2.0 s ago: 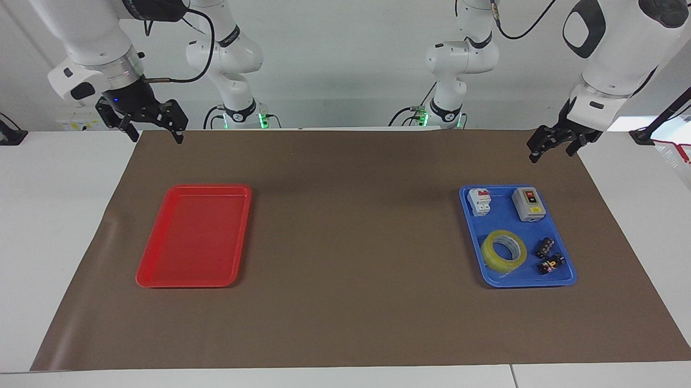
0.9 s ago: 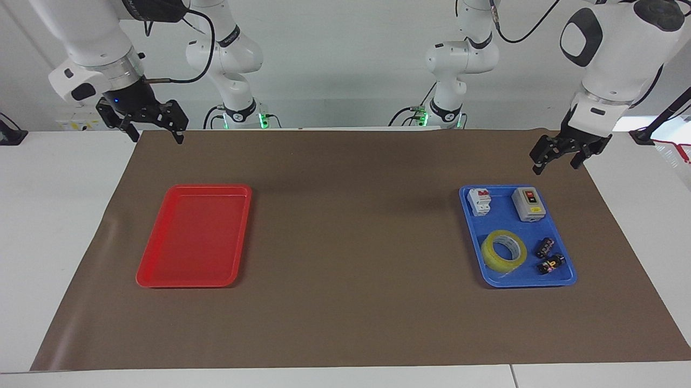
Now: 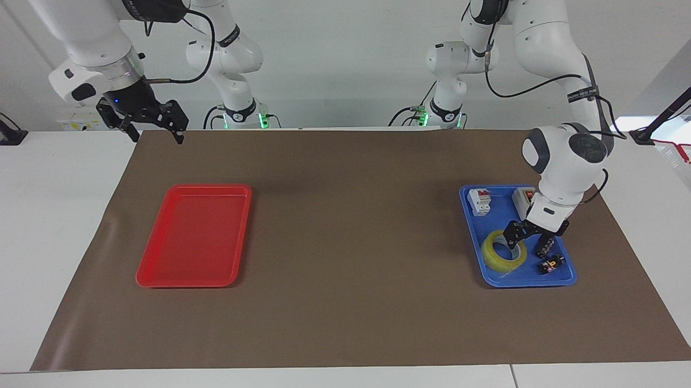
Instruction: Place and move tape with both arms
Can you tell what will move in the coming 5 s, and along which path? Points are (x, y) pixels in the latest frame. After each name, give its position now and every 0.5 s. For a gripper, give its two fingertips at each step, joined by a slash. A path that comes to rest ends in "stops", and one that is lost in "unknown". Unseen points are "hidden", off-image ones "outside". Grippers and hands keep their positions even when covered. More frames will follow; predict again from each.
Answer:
yellow tape roll: (503, 250) (503, 250) (504, 244) (475, 231) (397, 222) (354, 219) (346, 221) stops
robot's left gripper: (513, 246)/(542, 242) (512, 250)/(525, 248) (519, 245)/(525, 244) (488, 231)/(495, 230) (394, 216)/(401, 215) (362, 217)/(368, 216) (358, 223)/(378, 219) (416, 230)/(446, 223) (495, 208)/(527, 204) (529, 168)/(564, 166) (520, 146)/(553, 144)
robot's right gripper: (138, 139)/(179, 141) (138, 139)/(179, 141) (138, 139)/(179, 141) (138, 139)/(179, 141) (138, 139)/(179, 141) (138, 139)/(179, 141) (138, 139)/(179, 141) (138, 139)/(179, 141) (172, 156)/(212, 155) (267, 182)/(301, 179) (305, 203)/(336, 199)

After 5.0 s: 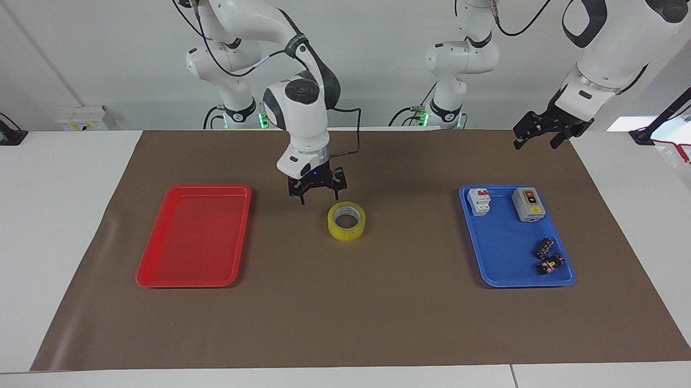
yellow tape roll: (347, 221) (347, 221) (347, 221) (347, 221) (346, 221) (334, 221) (271, 220) (206, 224) stops
robot's right gripper: (304, 203)/(335, 199) (319, 220)/(347, 215) (317, 227)/(344, 222) (318, 230)/(341, 226) (323, 230)/(336, 228) (323, 228)/(330, 227) (244, 225)/(252, 225) (181, 234)/(189, 233) stops

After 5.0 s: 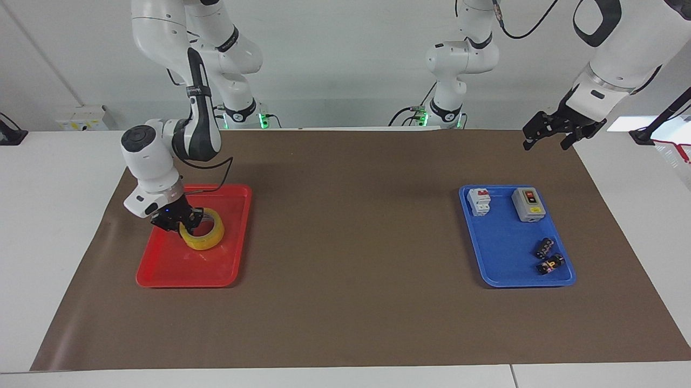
robot's right gripper: (183, 236)/(190, 235) (182, 237)/(193, 235) (156, 231)/(191, 227) (174, 211)/(211, 213) (147, 161)/(186, 165) (138, 131)/(180, 135) (142, 122)/(183, 125) stops

